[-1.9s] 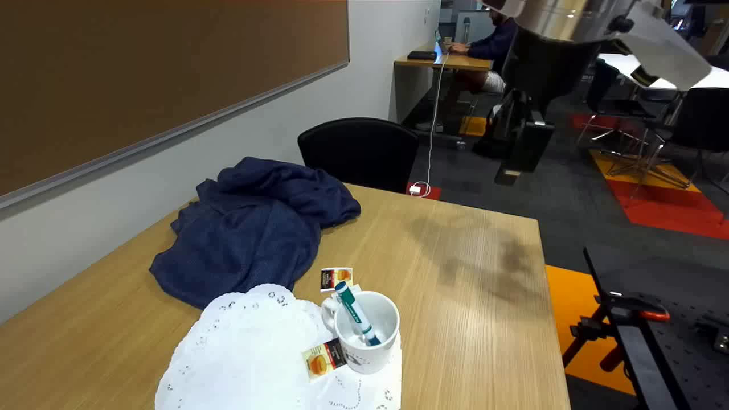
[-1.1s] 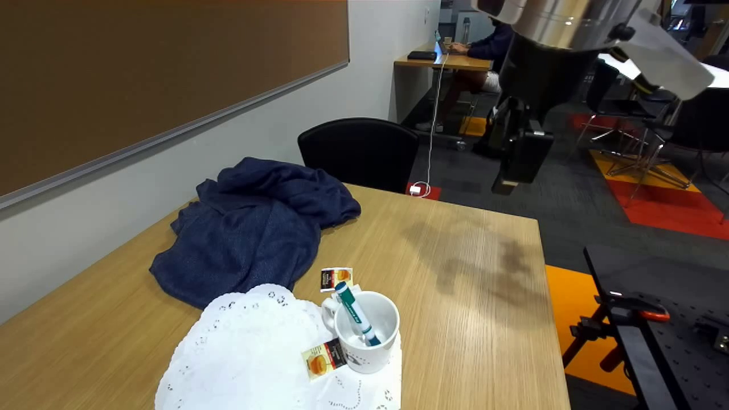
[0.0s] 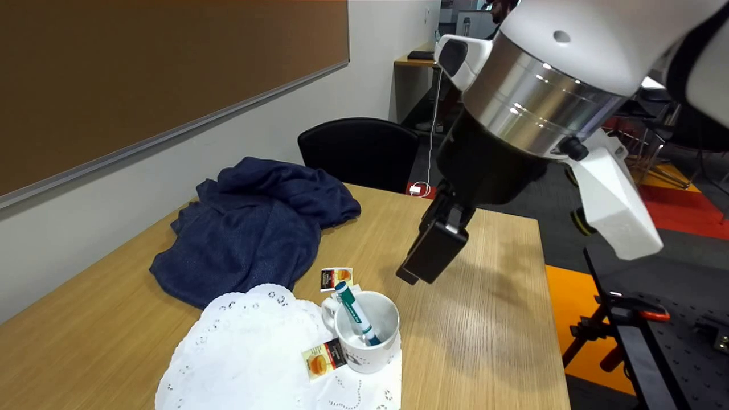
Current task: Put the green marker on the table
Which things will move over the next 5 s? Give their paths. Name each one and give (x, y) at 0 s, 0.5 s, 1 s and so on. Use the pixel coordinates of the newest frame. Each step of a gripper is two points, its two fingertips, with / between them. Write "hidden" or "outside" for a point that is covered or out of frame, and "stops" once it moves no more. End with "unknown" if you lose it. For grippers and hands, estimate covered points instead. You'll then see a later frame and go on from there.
green marker: (358, 314) (358, 314) (358, 314) (358, 314) (358, 314) (358, 314) (358, 314) (358, 314) (355, 317) (355, 314) (354, 278)
gripper: (426, 224)/(405, 276) (425, 239)/(394, 293) (405, 266)/(375, 320) (381, 296)/(358, 329) (378, 299)/(353, 328) (377, 306)/(358, 325) (379, 310)/(358, 332) (370, 310)/(351, 330) (361, 318)/(352, 327) (359, 316)/(352, 326) (356, 276)/(349, 286)

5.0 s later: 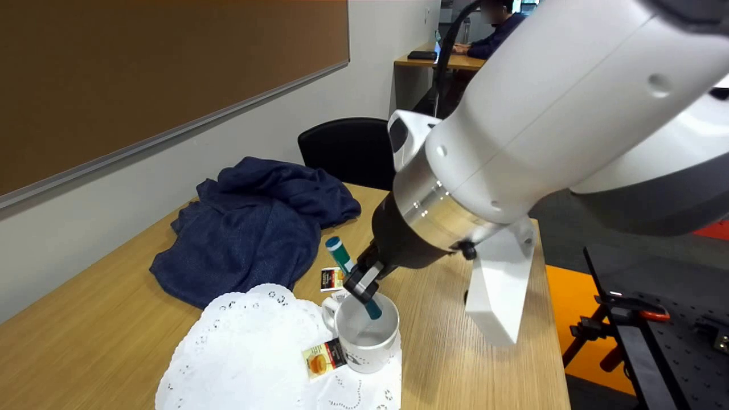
green marker: (354, 278) (381, 217) (405, 200) (429, 186) (452, 177) (470, 186) (470, 203) (470, 220) (469, 236) (467, 246) (467, 246)
gripper: (356, 276)/(349, 286) (383, 213)/(375, 222) (410, 182)/(403, 189) (425, 172)/(421, 178) (456, 168)/(455, 174) (469, 182)/(469, 188) (471, 210)/(471, 216) (471, 224)/(471, 230) (468, 222)/(469, 234) (464, 203)/(465, 229) (468, 147)/(468, 173)

